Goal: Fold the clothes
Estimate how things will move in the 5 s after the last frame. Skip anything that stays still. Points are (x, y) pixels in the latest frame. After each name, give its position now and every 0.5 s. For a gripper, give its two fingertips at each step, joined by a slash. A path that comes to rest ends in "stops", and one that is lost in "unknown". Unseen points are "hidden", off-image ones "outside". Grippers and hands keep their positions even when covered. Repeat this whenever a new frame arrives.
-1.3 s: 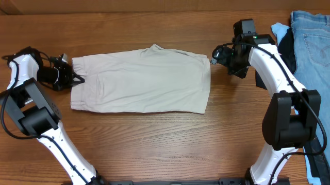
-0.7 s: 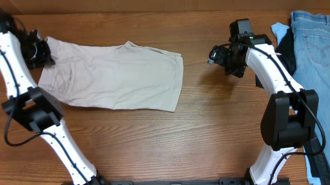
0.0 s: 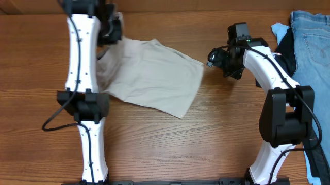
beige shorts: (148, 74) (137, 71) (125, 68) (119, 66) (132, 66) (146, 67) (150, 68) (154, 68) stops
robot's left gripper: (118, 41)/(119, 41) (131, 39)/(131, 39) (78, 38)/(78, 38) (68, 40)/(68, 40) (110, 37)/(110, 37) (129, 37)/(129, 37) (151, 38)/(151, 38) (163, 44)/(167, 44) (165, 46)/(172, 46) (102, 46)/(113, 42) (100, 46)/(114, 42)
robot's right gripper: (208, 65)/(227, 73) (209, 75)/(221, 81) (209, 73)/(224, 80) (208, 71)/(223, 78) (203, 67)/(217, 74) (199, 68)/(214, 75) (199, 69)/(213, 76) (198, 69)/(213, 76) (199, 71)/(214, 78) (181, 65)/(195, 70) (175, 74)/(189, 79)

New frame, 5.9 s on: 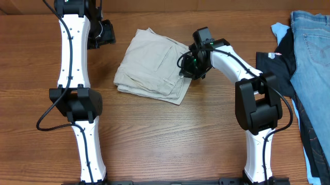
beige shorts: (155, 68) (160, 69) (171, 69) (181, 70) (181, 70) (180, 71) (174, 74) (169, 77) (169, 77) (168, 76) (167, 74)
robot's left gripper: (100, 46)/(114, 42) (100, 46)/(114, 42) (99, 46)/(113, 43) (99, 46)/(113, 43) (99, 46)/(114, 42) (98, 46)/(115, 42) (95, 47)/(114, 42) (107, 45)/(115, 43) (150, 55)/(150, 55) (163, 72)/(163, 72) (159, 68)/(159, 68)
robot's right gripper: (180, 74)/(181, 75) (184, 68)/(184, 68) (199, 71)/(199, 71) (218, 74)/(231, 77) (197, 64)/(201, 65) (178, 74)/(178, 74) (147, 86)/(147, 86) (161, 46)/(182, 50) (235, 30)/(254, 43) (240, 30)/(258, 44) (240, 33)/(258, 47)

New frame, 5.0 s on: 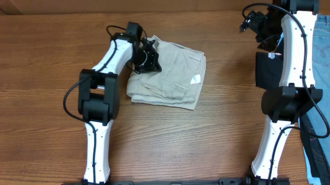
beige shorts: (167, 74) (132, 56) (78, 57) (57, 59) (53, 60) (53, 60) (53, 60) (53, 60) (54, 56) (54, 49) (54, 41)
robot's left gripper: (159, 68)/(159, 68) (117, 54)/(117, 53) (66, 61)/(66, 61) (47, 62)/(47, 62) (35, 58)/(35, 58) (22, 88)/(22, 88) (36, 105)/(36, 105) (44, 109)/(44, 109) (53, 98)/(53, 98) (62, 87)/(62, 87) (71, 72)/(71, 72)
robot's right gripper: (240, 33)/(258, 47) (240, 33)/(258, 47) (237, 34)/(255, 47) (235, 34)/(253, 47) (233, 34)/(251, 47) stops

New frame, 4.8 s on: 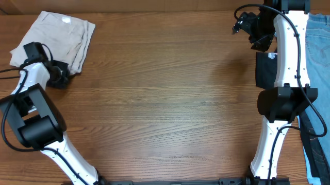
robot's left gripper: (68, 76)/(68, 76) (72, 70)/(72, 69) (72, 67)/(72, 67) (71, 66)/(72, 65) (66, 64)/(68, 60) (53, 63)/(60, 50) (44, 44)/(55, 32) (57, 18)/(86, 9) (66, 22)/(94, 14) stops
robot's right gripper: (233, 34)/(251, 47) (229, 34)/(248, 47) (229, 34)/(248, 47) (228, 34)/(247, 47) (228, 34)/(247, 47) (227, 33)/(248, 47) (266, 28)/(285, 47) (308, 35)/(324, 58) (302, 31)/(317, 53) (285, 10)/(307, 30) (246, 31)/(277, 39)

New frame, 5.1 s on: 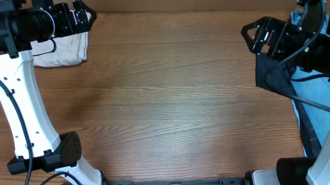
robot's left gripper: (67, 22)/(95, 15) (67, 22)/(95, 15) (67, 22)/(95, 15) (68, 22)/(95, 15) (67, 22)/(95, 15) (67, 22)/(95, 15) (67, 22)/(95, 15) (67, 22)/(95, 15) (67, 22)/(95, 15) (67, 22)/(95, 15) (73, 34)/(102, 27)
robot's right gripper: (243, 31)/(272, 39) (242, 31)/(271, 39) (245, 35)/(278, 39) (240, 50)/(271, 48) (228, 87)/(254, 81) (225, 103)/(250, 95) (231, 105)/(257, 100) (235, 104)/(262, 102) stops

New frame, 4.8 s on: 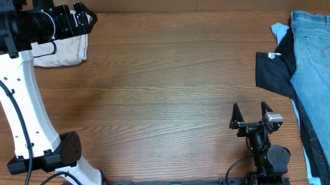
robot's left gripper: (69, 27)/(96, 19) (99, 36)/(131, 38) (91, 62)/(121, 63) (76, 94)/(104, 89) (75, 106)/(103, 101) (84, 109)/(112, 109) stops

